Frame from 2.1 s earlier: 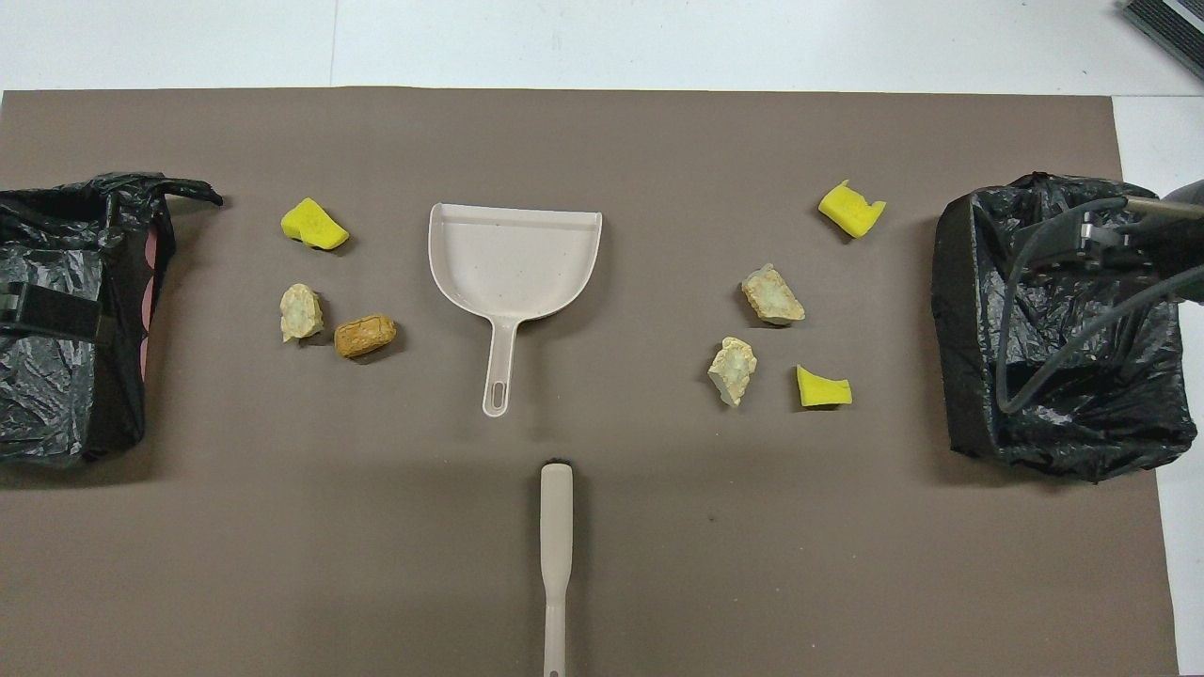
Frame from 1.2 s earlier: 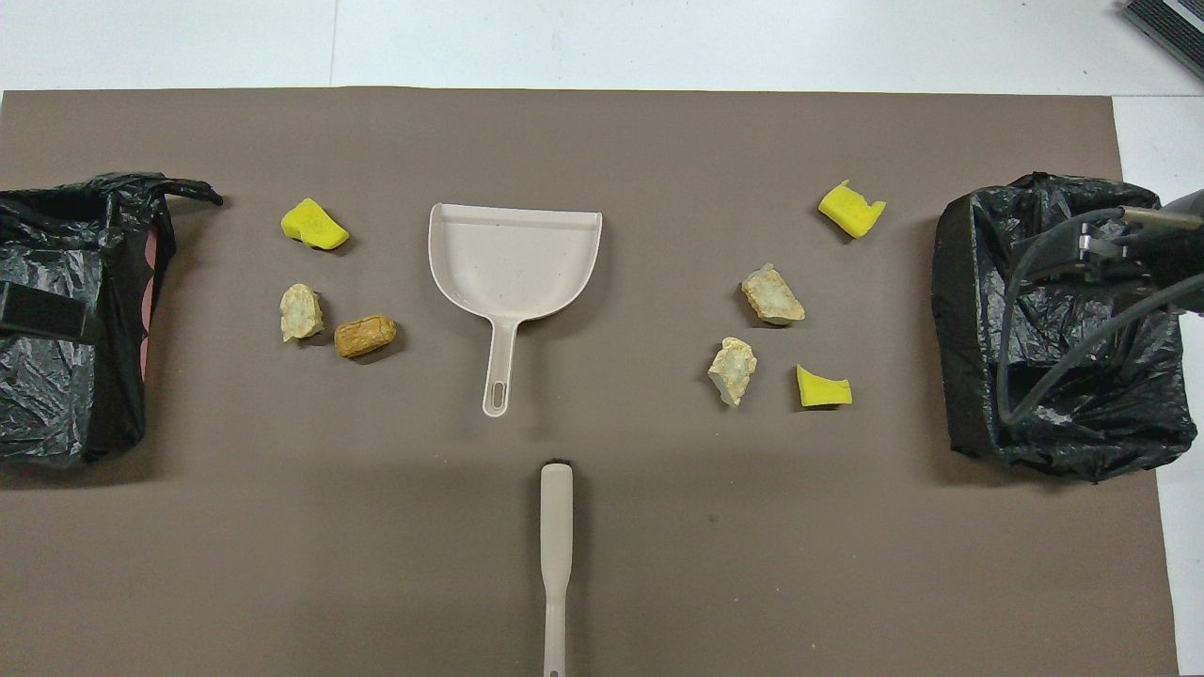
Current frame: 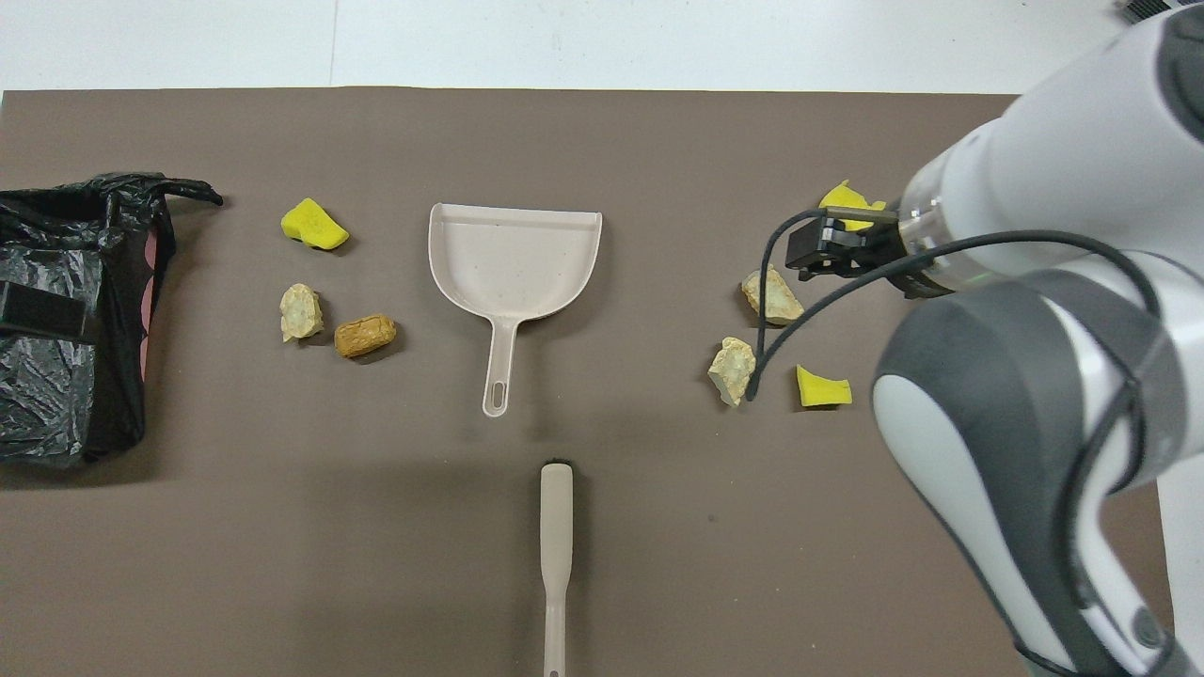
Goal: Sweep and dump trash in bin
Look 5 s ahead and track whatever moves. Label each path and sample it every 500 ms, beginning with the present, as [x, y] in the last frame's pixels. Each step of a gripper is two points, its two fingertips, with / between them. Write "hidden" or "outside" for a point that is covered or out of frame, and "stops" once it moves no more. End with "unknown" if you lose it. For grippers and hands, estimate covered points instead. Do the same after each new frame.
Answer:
beige dustpan: [512, 282] [512, 282] [512, 282] [512, 282] [512, 282] [513, 282] [520, 278] [538, 259] [539, 265] [543, 277] [547, 285]
robot's left gripper: [83, 329]/outside [83, 329]/outside [83, 329]/outside [84, 329]/outside [93, 333]/outside [163, 365]/[65, 361] [297, 408]/[221, 388] [390, 459]/[326, 427] [506, 545]/[440, 514] [578, 620]/[509, 593] [577, 616]/[516, 598]
robot's right gripper: [900, 284]/[803, 269] [726, 288]/[640, 270] [624, 322]/[542, 310] [548, 352]/[476, 344] [539, 356]/[474, 350] [522, 349]/[494, 346] [524, 343]/[500, 343] [566, 295]/[543, 302] [585, 302]/[568, 317] [607, 300]/[596, 319] [622, 285]/[616, 307]

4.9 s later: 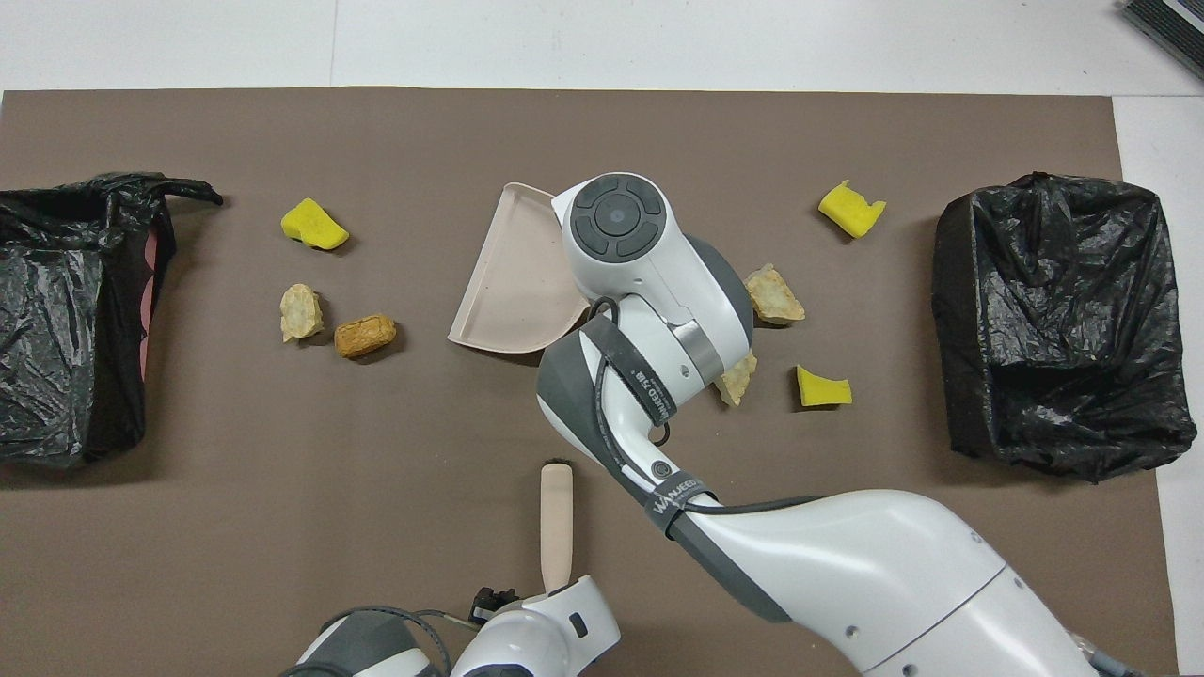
beige dustpan: [547, 286] [546, 285] [550, 284] [556, 284] [553, 295] [549, 307] [546, 316] stops
beige hand brush: [555, 568] [539, 560] [476, 509] [362, 418] [271, 374] [273, 346] [374, 344] [477, 342] [413, 302] [280, 298] [269, 284]
pale bread piece with striped crust: [301, 312] [301, 312] [301, 312] [301, 312] [301, 312] [321, 310] [402, 302] [489, 284] stops
brown nugget: [365, 337] [365, 337] [365, 337] [365, 337] [365, 337] [376, 338] [425, 356] [508, 371] stops
robot's left gripper: [578, 618]/[514, 598] [554, 609]/[533, 605] [489, 541]/[469, 542] [371, 438]/[350, 442] [260, 399]/[240, 401] [276, 374]/[257, 376] [399, 373]/[381, 379] [510, 373]/[493, 380] [444, 330]/[426, 338] [279, 328]/[260, 331] [262, 319]/[243, 319]

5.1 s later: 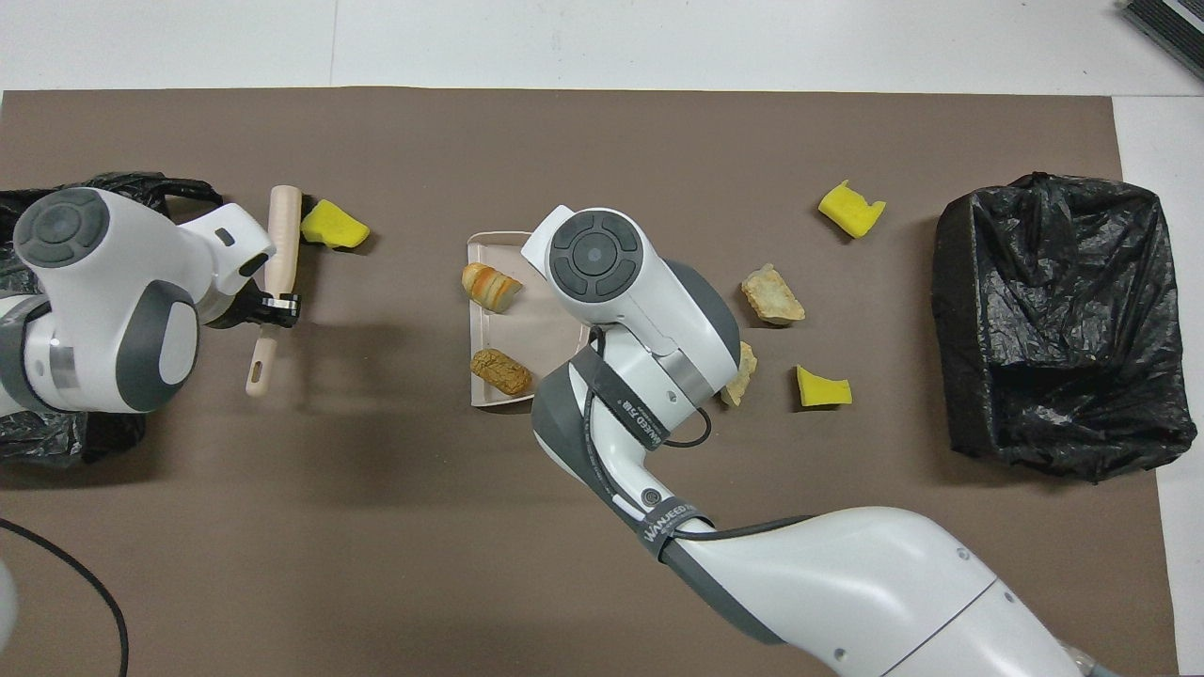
beige dustpan: [544, 318] [544, 318] [544, 318] [544, 318] [544, 318] [544, 318] [545, 317] [564, 301] [657, 278] [808, 275] [997, 277]
beige hand brush: [278, 280] [364, 310] [437, 350] [422, 351] [384, 345] [403, 359] [411, 370] [360, 365] [434, 410] [513, 468] [551, 520]
yellow and green sponge piece: [335, 226] [410, 236] [462, 248] [455, 276] [460, 314] [485, 325] [507, 330] [527, 316] [620, 296] [771, 293] [956, 296]
pale bread piece with striped crust: [491, 286] [505, 292] [526, 300] [532, 302] [534, 304] [541, 307] [548, 307] [569, 293] [665, 271] [813, 268] [996, 271]
brown nugget: [500, 372] [500, 372] [500, 372] [501, 371] [506, 372] [509, 374] [512, 375] [529, 362] [622, 346] [772, 348] [956, 354]
robot's left gripper: [281, 317]/[263, 317] [400, 340]/[384, 333] [433, 383]/[418, 374] [449, 397]/[433, 387] [378, 382]/[361, 375] [428, 416]/[411, 411] [411, 403]/[393, 400] [373, 398]/[355, 401] [442, 426]/[423, 429] [553, 525]/[534, 529] [571, 552]/[552, 557]
robot's right gripper: [615, 293]/[617, 316] [615, 294]/[617, 317] [616, 295]/[618, 317] [616, 294]/[617, 317] [616, 294]/[617, 317] [616, 294]/[617, 317] [616, 294]/[617, 317] [639, 276]/[640, 300] [735, 259]/[735, 285] [922, 254]/[922, 283] [1120, 270]/[1119, 299]

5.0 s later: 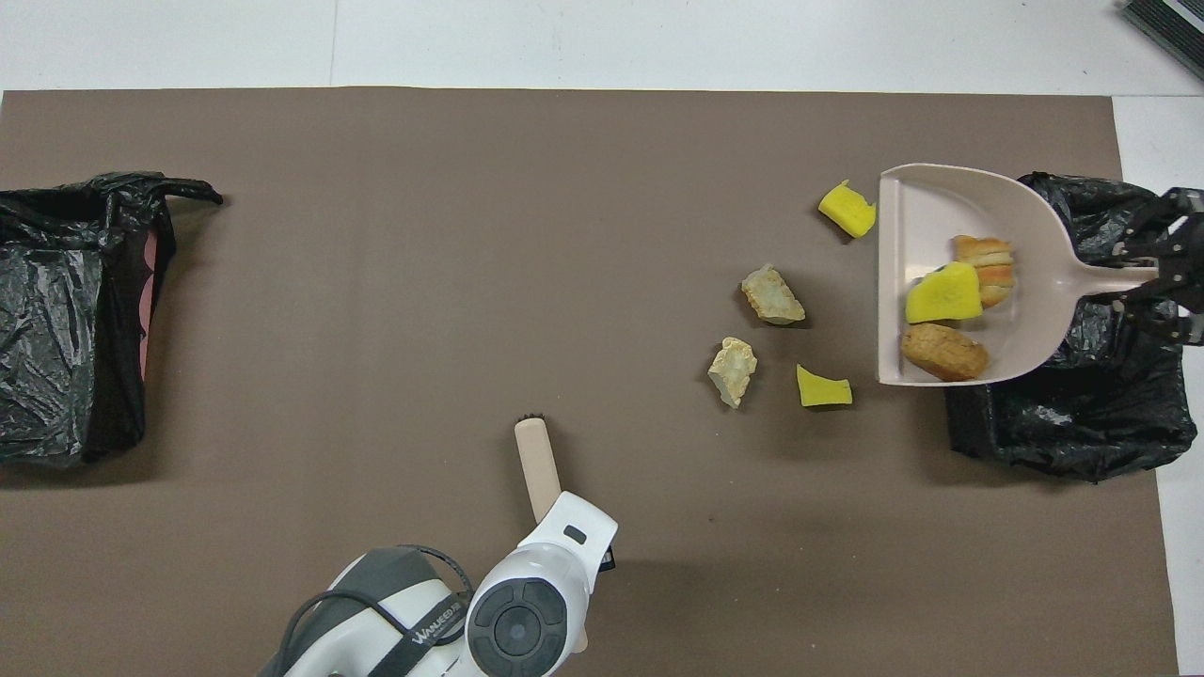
beige dustpan: [986, 275] [1127, 306] [1179, 315] [1167, 287] [1156, 271] [1167, 262] [1178, 241] [1132, 203] [1030, 166] [901, 144] [793, 153]
yellow and green sponge piece: [944, 293] [1090, 321] [1152, 327] [1069, 311] [1010, 314] [1005, 318] [1006, 318] [1006, 318] [1006, 318] [1006, 318] hidden
pale bread piece with striped crust: [984, 269] [1135, 301] [1195, 297] [1118, 276] [1033, 264] [1006, 259] [1006, 259] hidden hidden [1006, 259] hidden
brown nugget: [944, 352] [1088, 378] [1148, 382] [1121, 351] [1105, 337] [1069, 337] [1049, 326] [1050, 322] hidden hidden hidden
robot's left gripper: [571, 554]/[553, 558] [546, 464]/[485, 492] [423, 331]/[349, 361] [285, 297]/[200, 304] [208, 309]/[109, 307] [195, 308]/[96, 308] [170, 312]/[70, 315] [150, 311]/[49, 316] [145, 316]/[44, 310] [134, 318]/[32, 309] [134, 318]/[32, 309]
robot's right gripper: [1105, 268]/[1105, 297] outside outside outside outside outside outside outside [1142, 186]/[1122, 216] [982, 209]/[956, 233] [833, 235]/[806, 245]

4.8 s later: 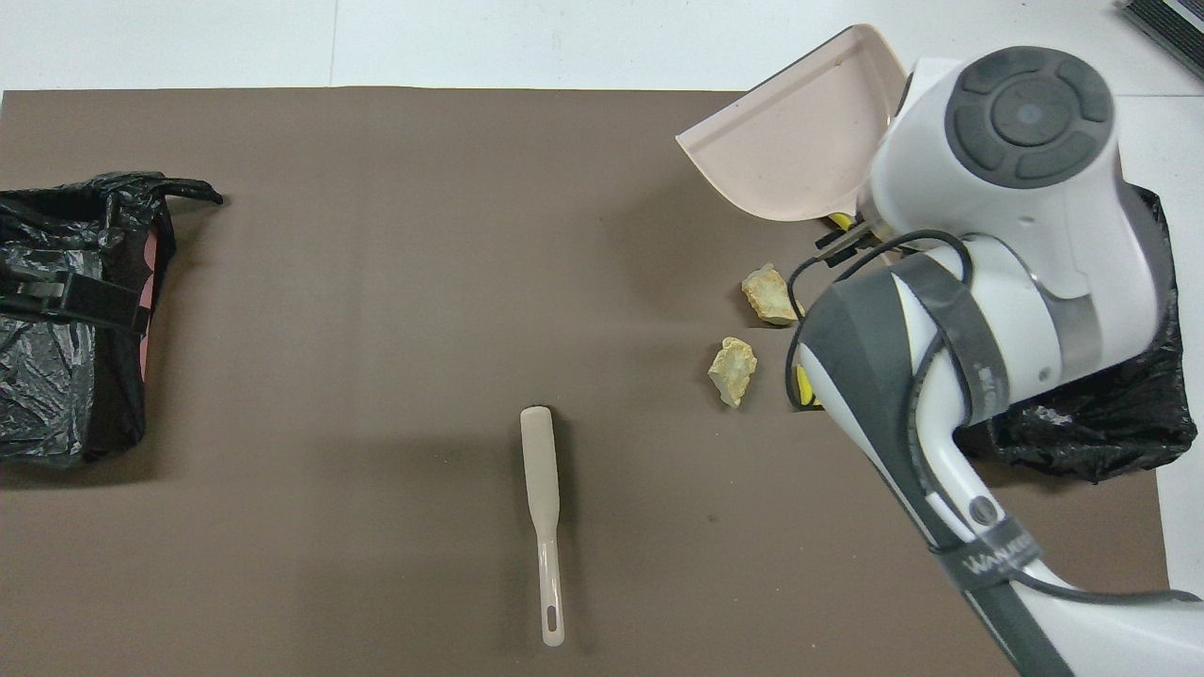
beige dustpan: [816, 143] [757, 167] [701, 169] [635, 186] [567, 208] [538, 216] [536, 217] [543, 213] stops
robot's right gripper: [874, 223]/[847, 237] [796, 246]/[769, 251] [736, 246]/[710, 247] [641, 264]/[616, 266] [585, 274]/[561, 275] [564, 273]/[541, 274] [558, 282]/[536, 284] [565, 274]/[543, 275] [563, 276]/[536, 275] [588, 257]/[534, 250] [636, 320]/[557, 312]

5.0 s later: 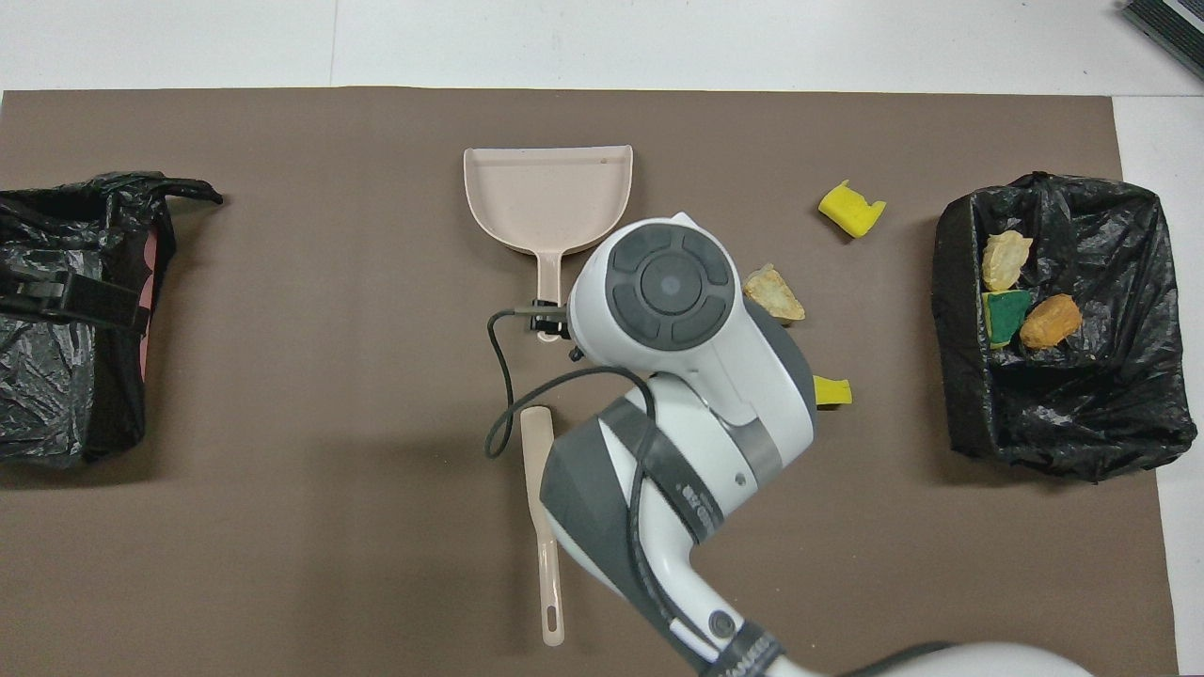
beige hand brush: [544, 515] [544, 515] [544, 515] [544, 515] [544, 515] [544, 515] [544, 515] [547, 509] [624, 511] [724, 523] [811, 512]
robot's left gripper: [134, 318]/[32, 309] [134, 318]/[32, 309] [134, 318]/[32, 309] [134, 318]/[32, 309] [134, 318]/[32, 309] [201, 300]/[101, 290] [339, 265]/[256, 251] [409, 247]/[335, 233] [477, 258]/[405, 245] [549, 279]/[478, 272] [591, 293]/[524, 288]
robot's right gripper: [638, 331]/[558, 324] [612, 476]/[532, 478] [562, 540]/[485, 542] [563, 553]/[491, 556] [570, 562]/[508, 565] [580, 576]/[527, 579] [569, 574]/[539, 576] [563, 563]/[543, 565] [622, 562]/[600, 561] [722, 590]/[700, 583] [791, 569]/[772, 556]

